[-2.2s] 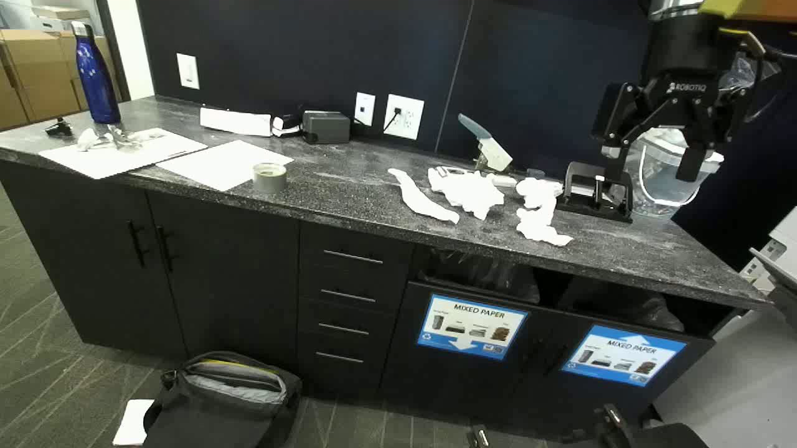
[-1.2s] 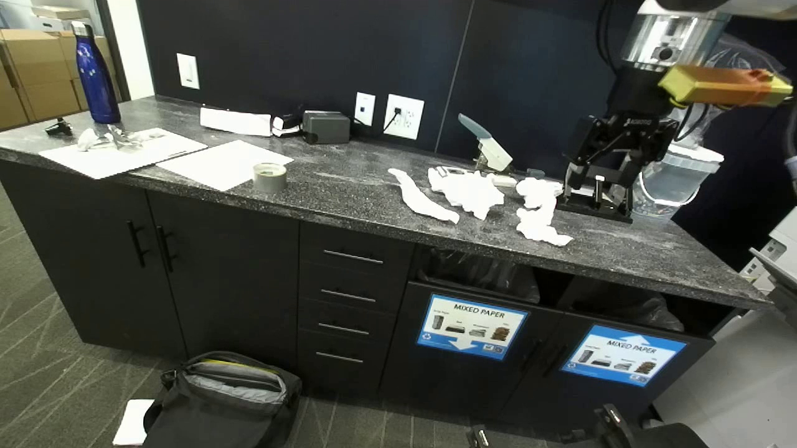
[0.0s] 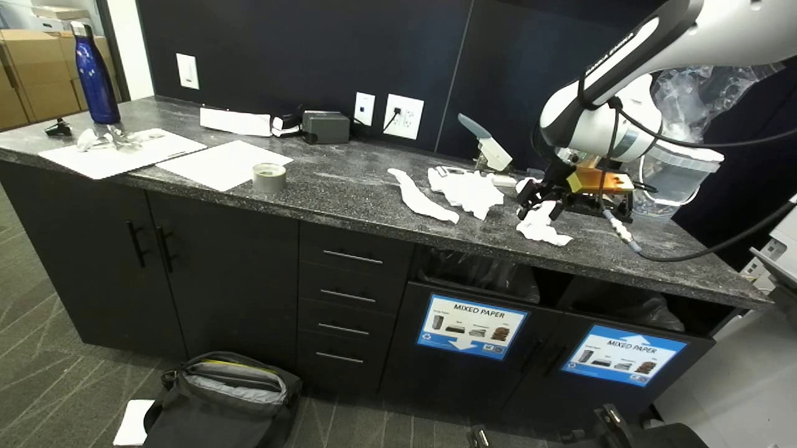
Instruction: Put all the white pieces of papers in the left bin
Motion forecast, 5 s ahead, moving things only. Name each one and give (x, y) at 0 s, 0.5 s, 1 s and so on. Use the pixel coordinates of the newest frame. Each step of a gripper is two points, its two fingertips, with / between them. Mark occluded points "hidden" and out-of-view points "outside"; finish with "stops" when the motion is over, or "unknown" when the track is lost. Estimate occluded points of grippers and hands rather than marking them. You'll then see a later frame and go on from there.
small crumpled white paper: (540, 224) (540, 223) (543, 222) (546, 222) (547, 227) (543, 242) (522, 274) (492, 322) (477, 348) (483, 341) (483, 313)
gripper: (551, 218)/(522, 218) (553, 210)/(526, 212) (553, 209)/(527, 211) (552, 219)/(530, 221) (545, 226)/(538, 226) (535, 241)/(532, 241) (511, 272)/(508, 271) (484, 317)/(481, 316) (466, 337)/(463, 338) (480, 319)/(477, 320) (484, 284)/(481, 284)

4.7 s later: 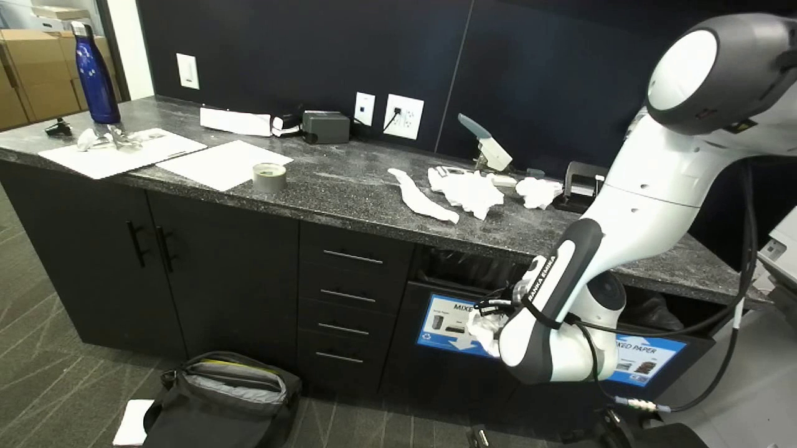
small crumpled white paper: (486, 333) (482, 303) (479, 292) (474, 284) (465, 281) hidden hidden hidden hidden hidden hidden
gripper: (483, 308)/(480, 308) (484, 278)/(481, 278) (483, 276)/(480, 276) (483, 268)/(479, 268) (488, 270)/(469, 267) (493, 262)/(466, 258) (494, 269)/(467, 265) (487, 290)/(459, 287) (499, 273)/(470, 271) (514, 228)/(483, 224) (532, 178)/(502, 171)

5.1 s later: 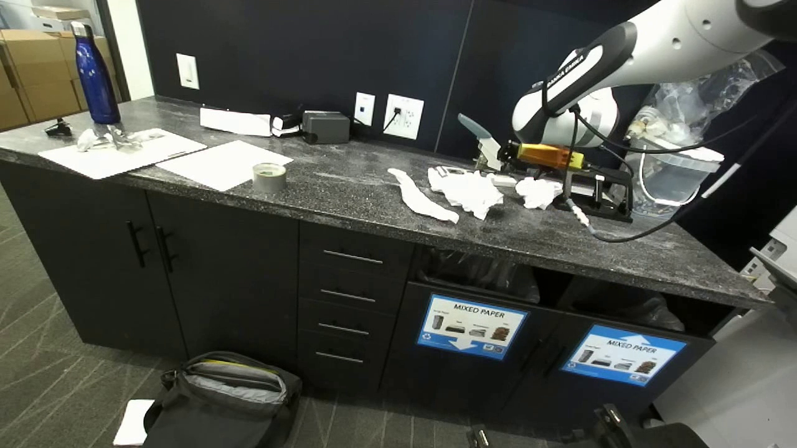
crumpled white paper wad: (539, 193) (539, 193) (539, 193) (539, 193) (538, 195) (539, 197) (539, 200) (539, 203) stops
gripper: (534, 177)/(503, 170) (542, 184)/(513, 176) (546, 185)/(518, 177) (547, 193)/(520, 185) (543, 202)/(519, 195) (537, 206)/(528, 204) (533, 207)/(530, 207) (532, 213)/(529, 213) (529, 221)/(525, 220) (528, 224)/(524, 224) (529, 213)/(526, 213)

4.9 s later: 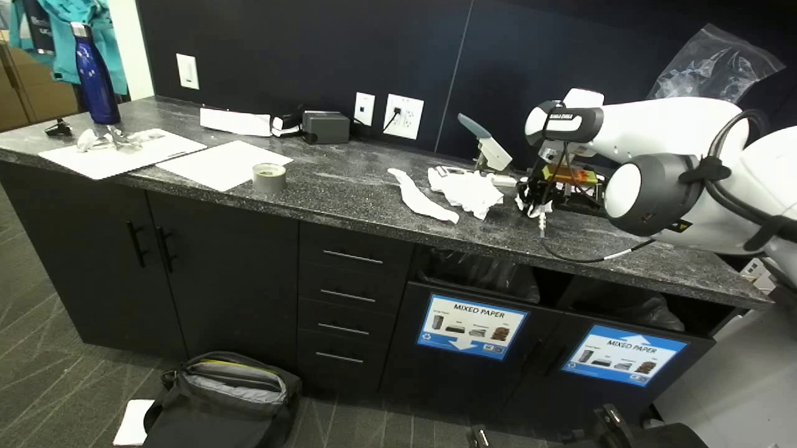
crumpled white paper wad: (536, 202) (533, 214) (537, 224) (547, 232) (560, 231) (571, 230) (576, 242) (570, 282) (526, 332) (484, 326) (472, 304)
gripper: (530, 214)/(527, 214) (531, 227)/(528, 226) (546, 241)/(543, 240) (569, 243)/(567, 241) (583, 241)/(581, 238) (603, 238)/(602, 236) (605, 254)/(605, 252) (627, 295)/(628, 293) (562, 364)/(562, 363) (490, 368)/(489, 369) (474, 341)/(471, 342)

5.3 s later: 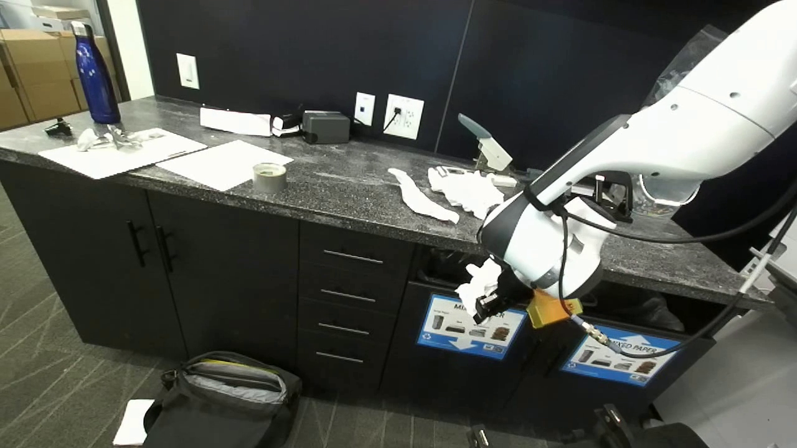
crumpled white paper wad: (481, 287) (494, 280) (501, 276) (495, 274) (491, 271) hidden hidden hidden hidden hidden hidden
gripper: (478, 320)/(476, 321) (488, 297)/(485, 297) (485, 290)/(482, 291) (483, 267)/(479, 268) (484, 268)/(474, 269) (487, 279)/(462, 283) (486, 279)/(459, 284) (487, 292)/(458, 297) (490, 304)/(460, 310) (497, 247)/(466, 252) (480, 207)/(451, 212)

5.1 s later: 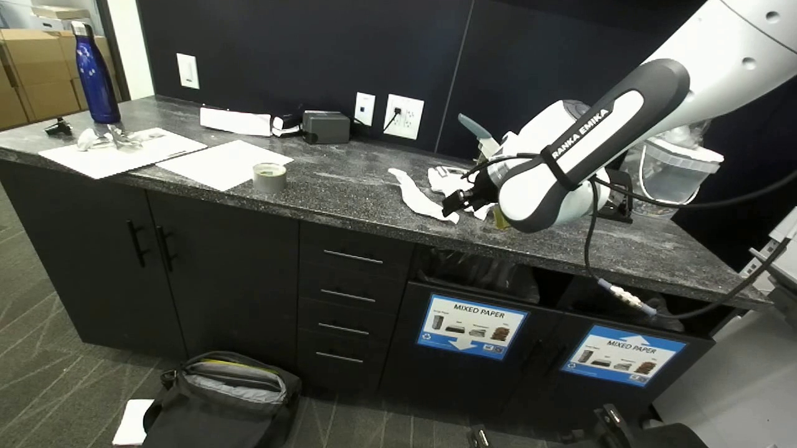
long twisted white paper: (420, 199) (420, 199) (420, 199) (410, 196) (409, 195) (429, 210) (460, 228) (493, 246) (514, 256) (512, 287) (506, 317)
large crumpled white paper: (474, 194) (474, 194) (474, 194) (469, 193) (469, 193) (474, 199) (488, 208) (504, 217) (512, 219) stops
gripper: (473, 207)/(445, 213) (451, 199)/(428, 209) (440, 207)/(422, 220) (429, 208)/(417, 218) (424, 213)/(421, 215) (443, 237)/(442, 238) (474, 260)/(472, 260) (507, 278)/(505, 279) (527, 287)/(525, 289) (528, 322)/(526, 323) (511, 368)/(508, 370)

